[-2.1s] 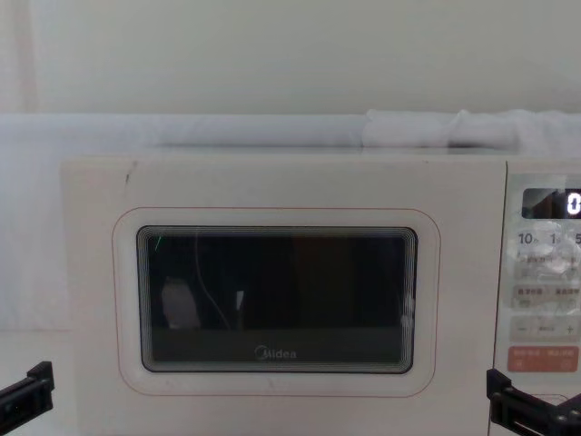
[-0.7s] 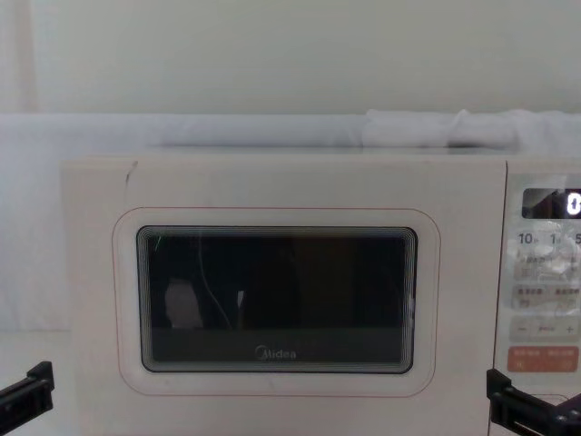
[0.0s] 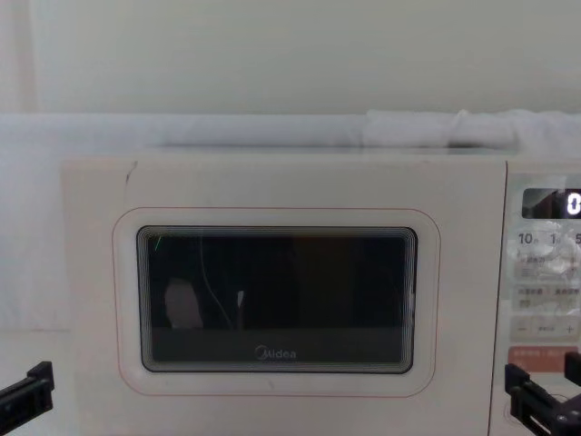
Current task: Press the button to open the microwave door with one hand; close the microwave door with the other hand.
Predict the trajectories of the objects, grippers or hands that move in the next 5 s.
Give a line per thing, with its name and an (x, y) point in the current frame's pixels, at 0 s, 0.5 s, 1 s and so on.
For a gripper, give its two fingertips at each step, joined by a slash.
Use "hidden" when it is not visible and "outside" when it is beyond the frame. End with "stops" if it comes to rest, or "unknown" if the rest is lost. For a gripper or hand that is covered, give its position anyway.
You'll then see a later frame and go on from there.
right gripper: (510, 374)/(570, 362) (536, 372)/(554, 368) (541, 372)/(551, 369) (546, 369)/(555, 367) outside outside (549, 395)/(556, 393) (544, 406)/(552, 405) (548, 406)/(556, 405) (549, 409)/(557, 408) (544, 407)/(552, 406)

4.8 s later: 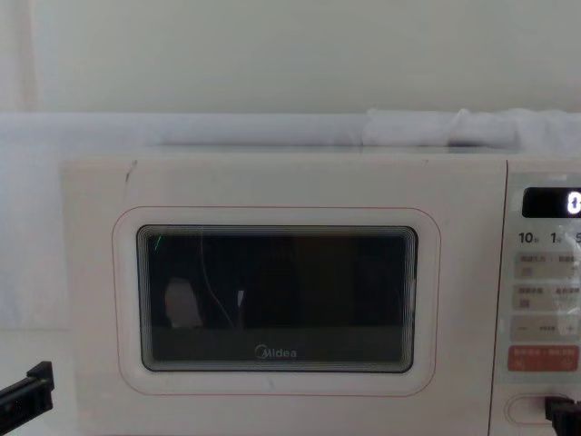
white microwave door with window: (284, 297) (284, 297) (284, 297) (284, 297) (282, 297) (296, 301) (198, 305) (137, 305) (75, 305) (51, 305) (51, 305)
right gripper: (549, 406)/(557, 405) (536, 410)/(544, 408) (535, 409)/(542, 407) (534, 408)/(541, 406) (527, 403)/(535, 401) (522, 403)/(530, 401) (530, 403)/(538, 401) outside outside outside outside

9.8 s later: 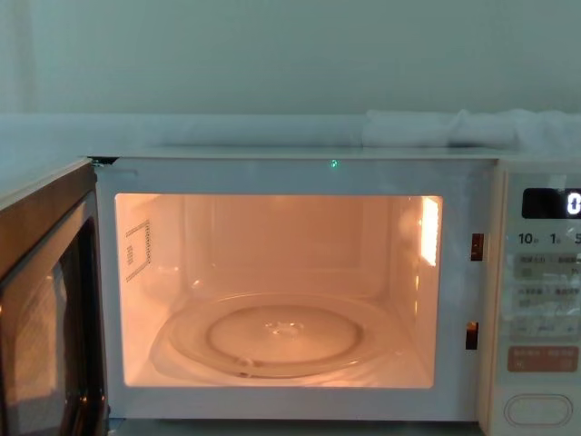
white microwave door with window: (51, 305) (51, 305) (51, 305) (51, 305) (163, 305) (273, 302) (294, 300) (293, 298) (292, 297) (289, 296) (287, 296)
left gripper: outside outside outside outside (104, 221)/(109, 227) (237, 218)/(242, 223) (317, 212)/(323, 217) (376, 205)/(382, 210) (406, 195)/(412, 199) (424, 193)/(431, 197) (426, 194)/(432, 198)

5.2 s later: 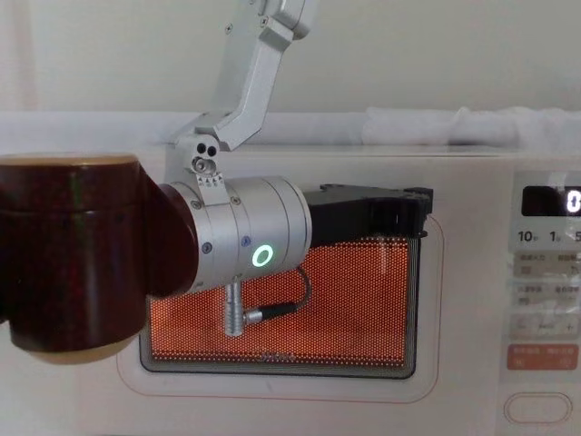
left gripper: (423, 196)/(429, 200) (414, 190)/(420, 193) (453, 145)/(459, 149) (290, 163)/(297, 167) (131, 154)/(137, 158) outside outside (0, 343)/(4, 347) outside outside (13, 350)/(18, 353)

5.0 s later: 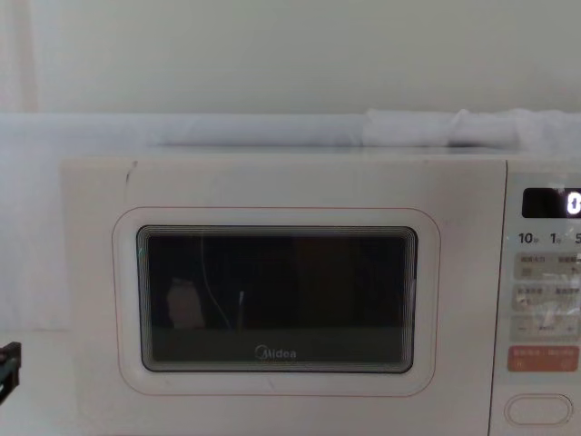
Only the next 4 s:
left gripper: (13, 350)/(18, 353) (35, 352)/(41, 355) (41, 352)/(46, 356) stops

